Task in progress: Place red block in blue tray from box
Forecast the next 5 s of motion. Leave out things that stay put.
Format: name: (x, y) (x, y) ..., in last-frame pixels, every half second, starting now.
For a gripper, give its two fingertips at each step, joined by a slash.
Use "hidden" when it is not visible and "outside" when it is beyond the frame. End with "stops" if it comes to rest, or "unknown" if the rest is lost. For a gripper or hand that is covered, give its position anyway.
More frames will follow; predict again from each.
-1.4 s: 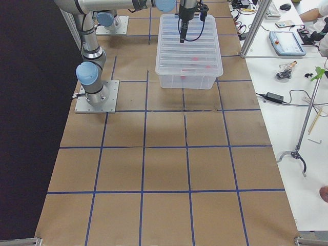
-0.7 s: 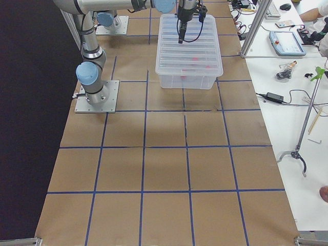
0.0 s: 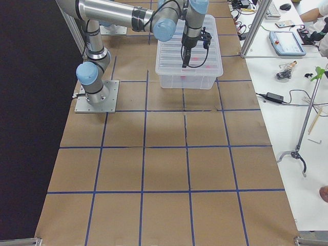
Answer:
clear plastic box lid: (189, 45) (189, 45) (189, 46) (189, 49) (189, 56) (189, 63) (189, 66) stops
robot's left gripper: outside outside outside outside outside outside (182, 5)/(170, 5) (185, 16)/(173, 15) (188, 31)/(176, 30) (188, 38)/(177, 37) (187, 41)/(179, 41)
robot's right gripper: (185, 55)/(184, 66) (182, 69)/(182, 80) (180, 72)/(180, 84) (181, 78)/(182, 90) (181, 86)/(183, 99) (178, 96)/(181, 108) (179, 94)/(181, 107) (183, 63)/(183, 75) (183, 36)/(181, 46) (181, 32)/(180, 43) (181, 33)/(179, 43)

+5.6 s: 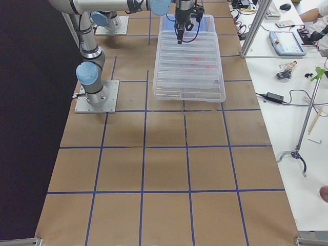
clear plastic box lid: (189, 66) (189, 66) (189, 66) (189, 66) (189, 66) (189, 64) (189, 58) (188, 53) (188, 48) (188, 45) (188, 45)
robot's left gripper: (186, 35)/(182, 35) (184, 17)/(180, 17) (183, 5)/(179, 5) (181, 11)/(177, 11) (182, 21)/(178, 21) (184, 22)/(177, 22) (187, 11)/(176, 9) outside outside outside outside
robot's right gripper: (181, 33)/(179, 43) (181, 34)/(180, 45) (184, 49)/(183, 61) (182, 84)/(182, 98) (181, 107)/(181, 121) (179, 105)/(177, 119) (179, 95)/(178, 108) (178, 86)/(177, 100) (178, 79)/(178, 92) (180, 74)/(181, 87) (185, 56)/(185, 68)

